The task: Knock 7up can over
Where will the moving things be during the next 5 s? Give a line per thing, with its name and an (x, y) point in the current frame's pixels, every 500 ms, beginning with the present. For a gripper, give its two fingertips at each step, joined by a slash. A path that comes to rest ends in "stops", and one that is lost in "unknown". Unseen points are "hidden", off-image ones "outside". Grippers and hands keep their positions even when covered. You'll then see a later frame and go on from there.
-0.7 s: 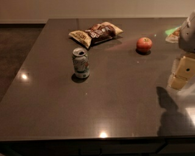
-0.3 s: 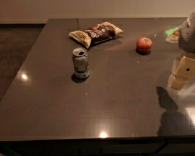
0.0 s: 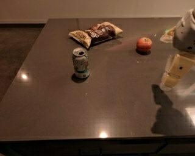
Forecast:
7up can: (81, 63) (81, 63) (81, 63) (81, 63) (81, 63) (81, 63) (81, 63) (81, 63) (81, 62) (84, 59) (93, 53)
robot gripper: (165, 89)/(168, 65) (144, 82)/(147, 61) (123, 75)/(129, 56) (106, 70)/(113, 53) (93, 70)/(101, 52) (81, 69)/(89, 52) (75, 69)/(83, 52) (73, 69)/(81, 54) (73, 66)/(78, 55) (75, 61)/(79, 54) (86, 55)/(89, 48)

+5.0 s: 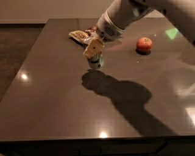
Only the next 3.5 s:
7up can: (93, 53) (100, 55) (104, 57) (106, 60) (106, 61) (105, 63) (102, 65) (101, 66)
robot gripper: (86, 55)/(89, 48) (93, 57)/(95, 50) (97, 60)/(99, 53) (99, 63)/(101, 56) (99, 65)/(101, 57) (98, 67)/(100, 59) (96, 70)/(98, 62) (94, 71)/(96, 63)

